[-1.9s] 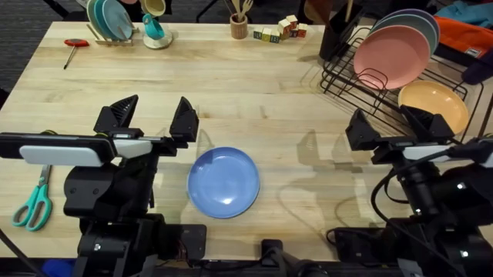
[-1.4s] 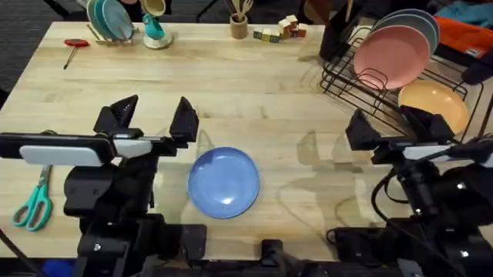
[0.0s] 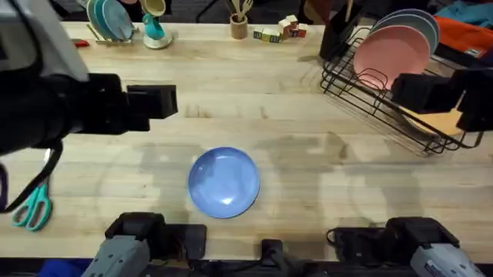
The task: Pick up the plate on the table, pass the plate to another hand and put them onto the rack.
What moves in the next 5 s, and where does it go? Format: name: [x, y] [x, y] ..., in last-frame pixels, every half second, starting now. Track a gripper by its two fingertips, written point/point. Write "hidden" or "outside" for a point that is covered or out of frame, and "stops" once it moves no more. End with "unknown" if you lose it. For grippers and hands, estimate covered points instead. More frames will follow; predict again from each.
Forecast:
robot's left gripper: [105, 93]/[160, 94] [109, 99]/[163, 100] [124, 111]/[173, 119] [152, 119]/[192, 133] [171, 126]/[206, 141] [187, 139]/[217, 154] [190, 151]/[218, 164] [190, 153]/[218, 166] [190, 153]/[218, 170] [204, 157]/[205, 158] [208, 155]/[208, 155]

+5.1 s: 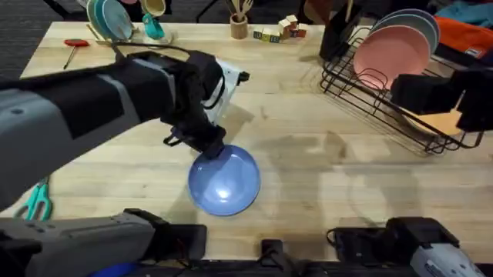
blue plate: [224, 180] [224, 152] [226, 123] [230, 95] [250, 58] [258, 58] stops
robot's left gripper: [210, 152]/[210, 152] [210, 126]/[210, 126] [199, 109]/[199, 109] [204, 73]/[204, 73] [219, 40]/[219, 40] [225, 38]/[225, 38] stops
robot's right gripper: [398, 77]/[452, 74] [386, 79]/[436, 77] [383, 74]/[431, 74] [379, 49]/[419, 61] [366, 38]/[398, 57] [341, 33]/[372, 48] [334, 29]/[360, 55] [331, 28]/[354, 58] [324, 34]/[348, 62] [294, 58]/[323, 74] [283, 60]/[312, 74]

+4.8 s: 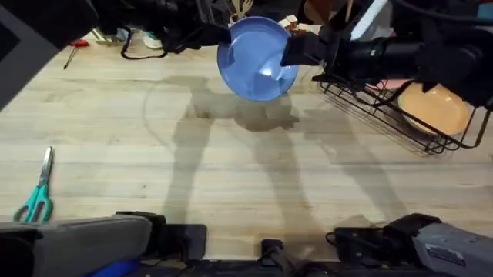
blue plate: [257, 58] [257, 58] [257, 58] [257, 59] [256, 59] [256, 59] [254, 67] [263, 59] [334, 31] [397, 11] [430, 22]
robot's left gripper: [225, 38]/[225, 37] [225, 37]/[225, 37] [225, 37]/[225, 37] [225, 37]/[225, 37] [225, 38]/[225, 38] [225, 37]/[225, 37] [215, 44]/[236, 30] [209, 44]/[242, 25] [183, 2]/outside stops
robot's right gripper: [285, 58]/[314, 73] [281, 62]/[310, 76] [287, 62]/[304, 70] [288, 64]/[299, 69] [289, 71]/[289, 71] [289, 71]/[289, 71] [289, 70]/[289, 70] [300, 59]/[300, 59] [370, 18]/[370, 18] outside outside

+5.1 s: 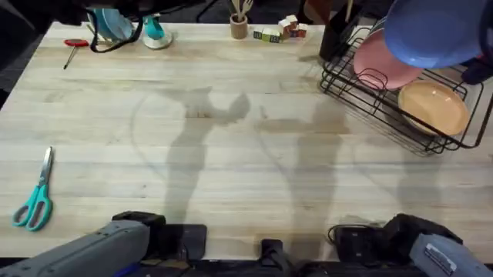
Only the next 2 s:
blue plate: [437, 25] [429, 26] [418, 36] [395, 55] [387, 65]
robot's right gripper: outside outside [459, 11]/[459, 11] [431, 32]/[431, 31] [403, 51]/[444, 30]

